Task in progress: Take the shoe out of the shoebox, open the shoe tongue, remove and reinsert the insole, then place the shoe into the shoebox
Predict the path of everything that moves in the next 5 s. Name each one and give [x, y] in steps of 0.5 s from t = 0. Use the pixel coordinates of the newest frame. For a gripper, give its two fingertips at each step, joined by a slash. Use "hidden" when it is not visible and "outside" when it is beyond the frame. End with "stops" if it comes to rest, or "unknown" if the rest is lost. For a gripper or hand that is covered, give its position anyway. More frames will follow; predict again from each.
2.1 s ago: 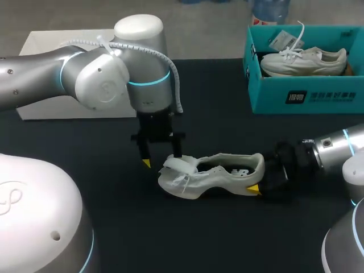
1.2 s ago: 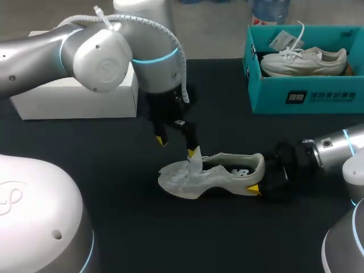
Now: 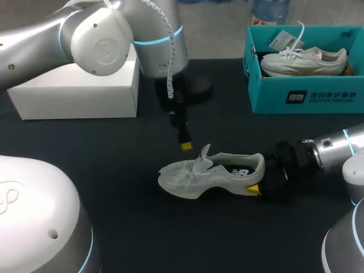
robot's left gripper: [184, 134]/[187, 149] [204, 144]/[204, 144] [211, 142]/[211, 142] [231, 151]/[231, 152] [235, 168]/[235, 169] [237, 169]/[237, 169] [231, 171]/[231, 172] [224, 180]/[224, 181] stops

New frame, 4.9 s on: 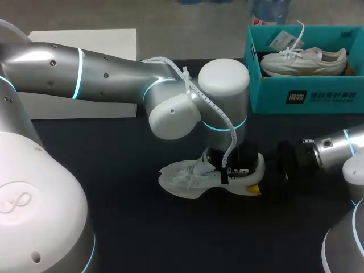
blue and black insole: [214, 173] [214, 172] [216, 170] [219, 168] [222, 167] [224, 168] [224, 169] [225, 168] [231, 160] [242, 148] [263, 129]
robot's left gripper: [223, 181]/[223, 182] [227, 175]/[227, 176] [224, 168]/[224, 169] [222, 164]/[222, 164] [235, 165]/[235, 166] [236, 165]/[235, 174] [237, 168]/[237, 178] [237, 171]/[238, 172] [236, 162]/[236, 162] [244, 142]/[244, 142] [265, 120]/[265, 120]

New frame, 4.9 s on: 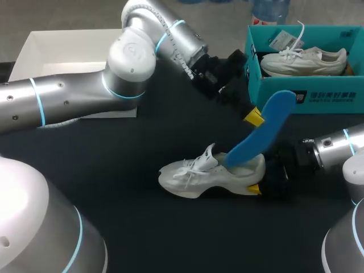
blue and black insole: [261, 131] [272, 122] [271, 122] [271, 123] [254, 129] [237, 135] [227, 136] [227, 131] [227, 126] stops
robot's left gripper: [262, 124]/[262, 124] [271, 116]/[271, 116] [270, 115]/[270, 116] [268, 111]/[267, 111] [240, 113]/[240, 113] [229, 120]/[228, 120] [218, 115]/[217, 114] [216, 104]/[215, 104] stops
robot's right gripper: [248, 189]/[245, 168] [248, 189]/[245, 168] [248, 189]/[245, 168] [248, 189]/[245, 168] [248, 189]/[245, 168] [248, 189]/[245, 168] [248, 189]/[245, 168] [248, 189]/[245, 168] [248, 189]/[245, 168] [249, 191]/[246, 167] [255, 190]/[253, 167]

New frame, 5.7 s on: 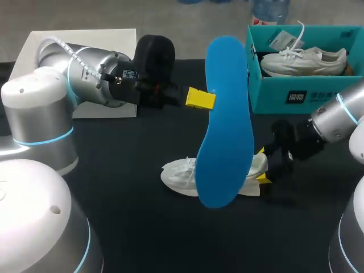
robot's right gripper: [259, 181]/[258, 161] [264, 178]/[264, 156] [266, 173]/[266, 150] [265, 167]/[265, 143] [263, 167]/[262, 143] [264, 170]/[262, 146] [264, 170]/[262, 146] [264, 169]/[262, 145] [249, 157]/[245, 133] [231, 160]/[227, 138] [224, 166]/[222, 147]

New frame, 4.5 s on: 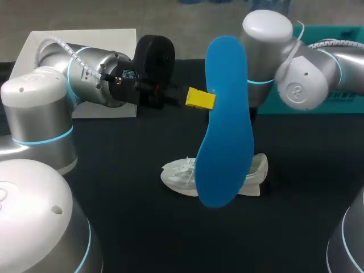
white sneaker: [214, 174] [214, 174] [214, 174] [213, 174] [209, 171] [208, 160] [210, 160] [212, 160] [211, 160] [206, 160] [206, 161]
robot's right gripper: [231, 160]/[227, 138] [224, 166]/[222, 147] [221, 163]/[221, 160] [220, 162]/[220, 161] [219, 161]/[220, 161] [217, 157]/[218, 156] [222, 162]/[222, 162] [224, 162]/[225, 162] [217, 161]/[218, 161] [213, 165]/[214, 165] [211, 162]/[219, 162]

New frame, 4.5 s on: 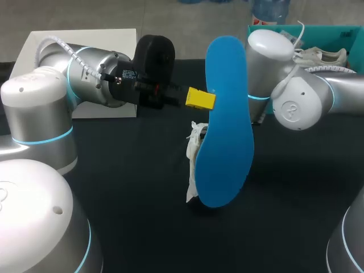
blue and black insole: [226, 125] [226, 125] [226, 125] [226, 125] [226, 125] [226, 125] [226, 125] [226, 125] [226, 121] [220, 108] [217, 99]
robot's left gripper: [215, 103]/[214, 103] [215, 103]/[214, 103] [215, 103]/[214, 103] [215, 103]/[214, 103] [215, 103]/[214, 103] [215, 103]/[214, 103] [215, 103]/[214, 103] [215, 103]/[214, 103] [215, 103]/[214, 103] [209, 100]/[208, 101] [205, 99]/[204, 100]
robot's right gripper: [213, 165]/[214, 165] [211, 162]/[219, 162] [207, 152]/[234, 158] [216, 150]/[243, 156] [216, 128]/[240, 140] [230, 111]/[243, 129] [239, 93]/[244, 117] [245, 77]/[244, 102] [244, 75]/[242, 100] stops

